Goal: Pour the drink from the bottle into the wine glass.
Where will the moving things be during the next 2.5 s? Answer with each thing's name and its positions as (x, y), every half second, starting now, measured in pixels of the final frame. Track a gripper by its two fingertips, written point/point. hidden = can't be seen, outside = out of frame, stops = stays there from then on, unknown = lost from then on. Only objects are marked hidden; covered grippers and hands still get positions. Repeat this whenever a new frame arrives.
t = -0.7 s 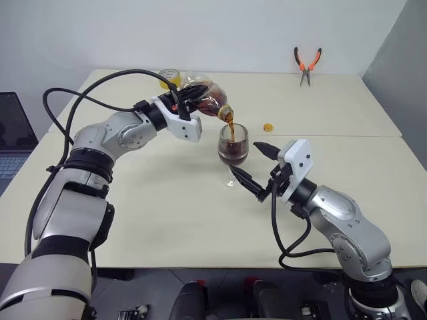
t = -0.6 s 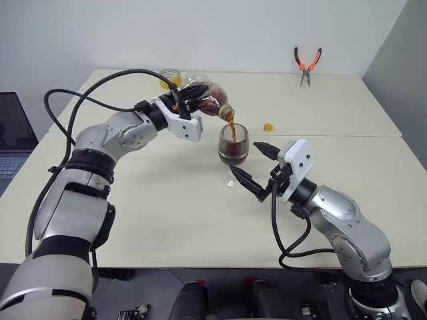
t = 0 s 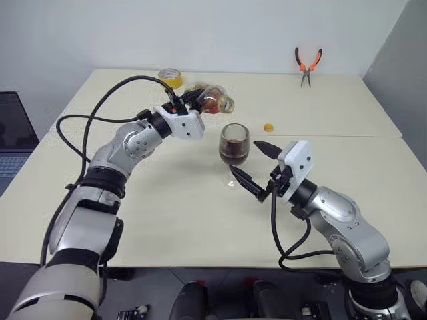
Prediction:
plastic bottle with dark drink: (206, 99) (180, 95) (135, 130) (140, 139) stops
left gripper: (206, 89)/(203, 105) (171, 95)/(189, 102) (125, 134)/(146, 134) (130, 139)/(151, 139) (124, 145)/(165, 144) (114, 155)/(158, 154)
right gripper: (229, 165)/(254, 142) (218, 174)/(241, 147) (220, 175)/(243, 148) (220, 171)/(242, 143) (221, 173)/(243, 145) (241, 178)/(263, 152)

